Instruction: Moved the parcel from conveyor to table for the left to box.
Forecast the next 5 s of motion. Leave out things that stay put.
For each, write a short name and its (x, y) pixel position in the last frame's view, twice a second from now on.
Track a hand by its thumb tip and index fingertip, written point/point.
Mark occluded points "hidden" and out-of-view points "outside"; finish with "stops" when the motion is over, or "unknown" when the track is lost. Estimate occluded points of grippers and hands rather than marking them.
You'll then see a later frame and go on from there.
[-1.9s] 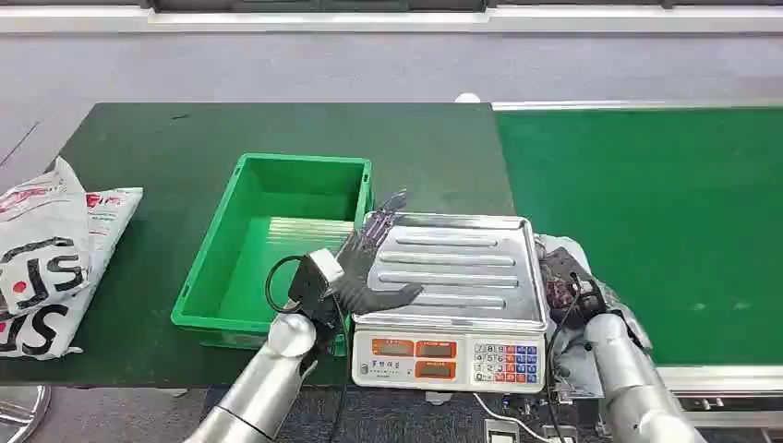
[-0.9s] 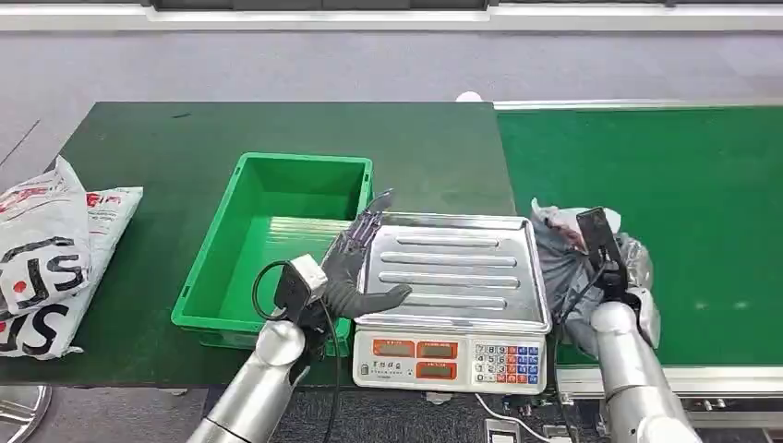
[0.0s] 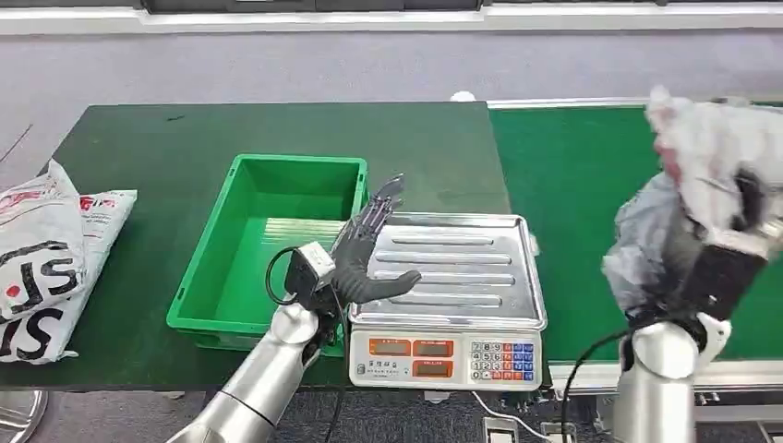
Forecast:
crumpled grey parcel bag: (691, 196) (548, 191) (483, 234) (453, 255) (455, 257) (462, 258) (469, 259) (472, 259) stops
long grey parcel bag with red print: hidden hidden hidden (781, 218) (780, 221) (778, 227) (776, 233) (774, 240) (772, 246) (771, 254) (769, 261)
left robot hand: (420, 275)/(403, 175) (421, 272)/(404, 173) (419, 273)/(403, 172) (417, 273)/(400, 173) (421, 275)/(404, 176) (430, 279)/(414, 180) (438, 282)/(423, 183) (451, 288)/(437, 193) (465, 297)/(453, 222) (485, 294)/(473, 242) (473, 276)/(457, 242)
right robot hand: (697, 214)/(743, 175) (585, 184)/(624, 142) (492, 224)/(515, 187) (443, 249)/(456, 218) (462, 246)/(496, 206) (507, 232)/(581, 170) (553, 218)/(666, 133) (585, 211)/(719, 120) (589, 214)/(724, 129) (581, 208)/(709, 126) (579, 206)/(703, 131)

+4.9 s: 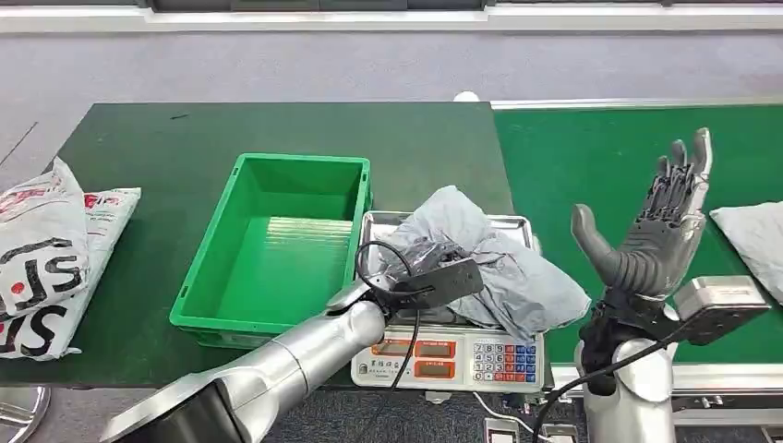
crumpled grey parcel bag: (480, 262) (470, 263) (452, 257) (384, 222) (278, 187) (271, 209) (268, 218) stops
long grey parcel bag with red print: (770, 259) (769, 268) (767, 275) (759, 278) (751, 279) (743, 279) (735, 279) (726, 279) (717, 279) (707, 279) (698, 279)
left robot hand: (477, 281)/(460, 247) (458, 253)/(444, 223) (435, 225)/(425, 199) (382, 197)/(375, 174) (301, 177)/(281, 154) (303, 206)/(280, 184) (311, 216)/(286, 172) (320, 208)/(293, 151) (327, 199)/(295, 132) (341, 197)/(307, 122) (366, 217)/(339, 139)
right robot hand: (579, 206)/(703, 130) (580, 209)/(703, 136) (583, 211)/(704, 141) (589, 212)/(710, 142) (588, 217)/(707, 146) (586, 219)/(702, 146) (581, 222)/(694, 146) (579, 226)/(692, 148) (587, 227)/(702, 151) (597, 213)/(711, 151) (620, 210)/(725, 171)

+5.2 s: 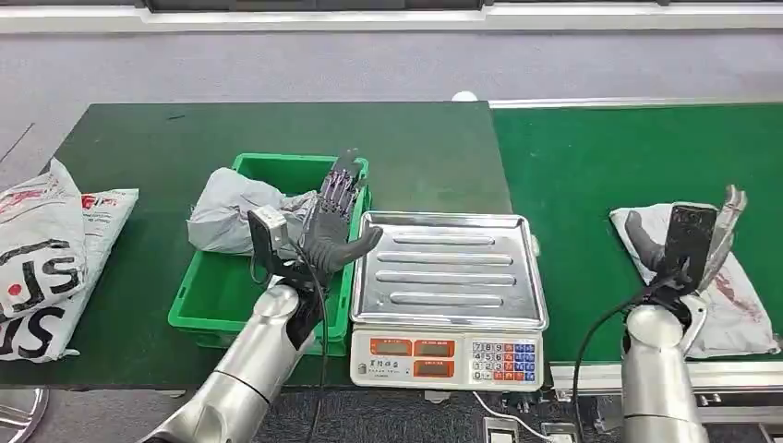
long grey parcel bag with red print: (694, 279) (685, 279) (674, 279) (664, 279) (653, 279) (631, 274) (633, 250) (637, 199) (638, 145) (537, 156) (463, 202)
left robot hand: (378, 230)/(355, 151) (382, 237)/(360, 163) (382, 242)/(357, 169) (379, 246)/(352, 174) (380, 252)/(355, 180) (380, 255)/(354, 183) (375, 258)/(347, 187) (373, 255)/(345, 180) (373, 250)/(346, 171) (374, 249)/(345, 169) (370, 244)/(338, 165)
right robot hand: (633, 213)/(733, 186) (647, 274)/(730, 262) (667, 297)/(741, 297) (661, 300)/(707, 302) (636, 300)/(685, 306) (627, 294)/(666, 295) (635, 270)/(671, 263) (651, 240)/(690, 228) (667, 211)/(708, 196) (599, 209)/(625, 183) (530, 239)/(547, 204)

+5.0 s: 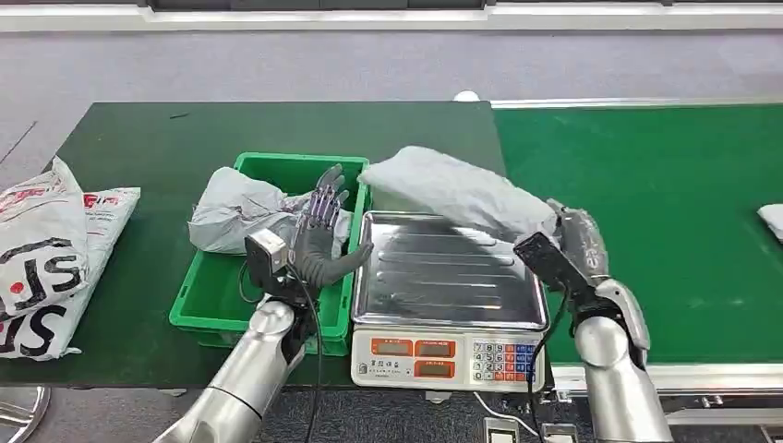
long grey parcel bag with red print: (465, 199) (428, 232) (415, 244) (413, 244) (413, 248) (415, 259) (414, 259) (414, 259) (414, 259) (417, 263) (420, 267)
flat grey parcel bag with red logo: (778, 226) (776, 232) (774, 240) (773, 249) (772, 257) (770, 265) (767, 271) (761, 277) (753, 280) (745, 281) (736, 281)
left robot hand: (371, 245)/(339, 165) (359, 229)/(323, 157) (352, 226)/(314, 155) (344, 226)/(301, 159) (330, 221)/(279, 161) (330, 221)/(271, 156) (353, 235)/(298, 146) (389, 257)/(356, 166) (419, 294)/(415, 211) (429, 309)/(435, 236) (431, 302)/(431, 261)
right robot hand: (533, 237)/(551, 202) (480, 263)/(492, 234) (458, 278)/(461, 245) (447, 281)/(449, 219) (451, 273)/(467, 180) (477, 250)/(505, 151) (496, 233)/(536, 129) (506, 224)/(555, 110) (504, 228)/(554, 106) (500, 228)/(548, 106) (494, 225)/(542, 104)

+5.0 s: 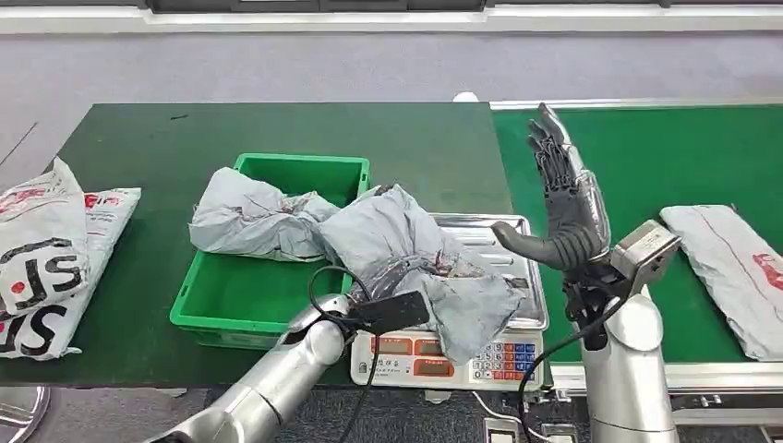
crumpled grey parcel bag: (268, 218) (268, 218) (268, 218) (268, 218) (272, 232) (276, 246) stops
long grey parcel bag with red print: (420, 267) (414, 261) (338, 192) (260, 175) (260, 189) (266, 205) (263, 202) (253, 198) (250, 198) stops
flat grey parcel bag with red logo: (736, 281) (728, 281) (719, 281) (708, 281) (700, 282) (693, 283) (688, 284) (676, 283) (666, 283) (656, 283) (644, 283)
left robot hand: (431, 302)/(431, 261) (410, 277)/(385, 246) (309, 217)/(281, 185) (307, 174)/(296, 149) (309, 203)/(296, 177) (312, 236)/(294, 208) (325, 237)/(308, 198) (355, 228)/(330, 168) (353, 218)/(331, 153) (332, 212)/(323, 139) (333, 232)/(323, 147)
right robot hand: (494, 225)/(542, 104) (493, 232)/(539, 112) (501, 233)/(552, 114) (502, 250)/(552, 132) (507, 249)/(558, 130) (513, 246)/(565, 126) (515, 244)/(565, 126) (514, 246)/(562, 127) (517, 246)/(567, 130) (528, 244)/(585, 137) (537, 232)/(602, 137)

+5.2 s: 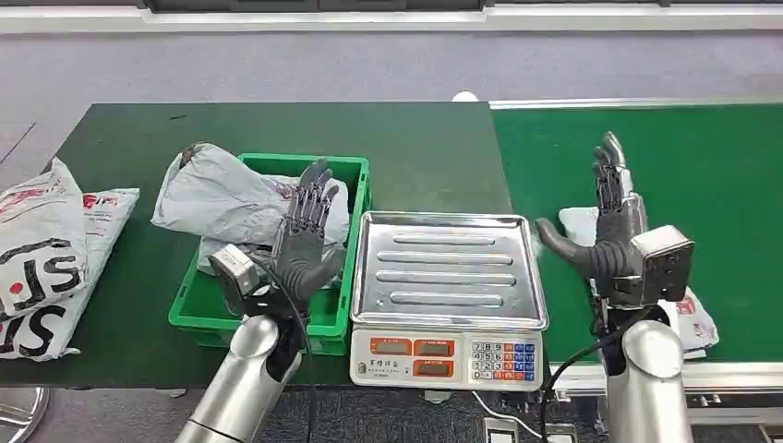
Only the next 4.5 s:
flat grey parcel bag with red logo: (639, 283) (627, 283) (615, 283) (604, 283) (592, 284) (584, 285) (579, 285) (576, 285) stops
left robot hand: (341, 252)/(325, 160) (360, 254)/(330, 163) (367, 253)/(334, 163) (368, 252)/(332, 165) (367, 251)/(328, 168) (363, 251)/(325, 165) (366, 255)/(329, 168) (374, 251)/(340, 168) stops
right robot hand: (540, 221)/(609, 133) (568, 212)/(645, 153) (593, 235)/(658, 220) (600, 265)/(649, 269) (608, 284)/(648, 291) (624, 272)/(667, 262) (595, 266)/(634, 250) (566, 269)/(597, 258) (553, 269)/(576, 254) (546, 269)/(563, 251)

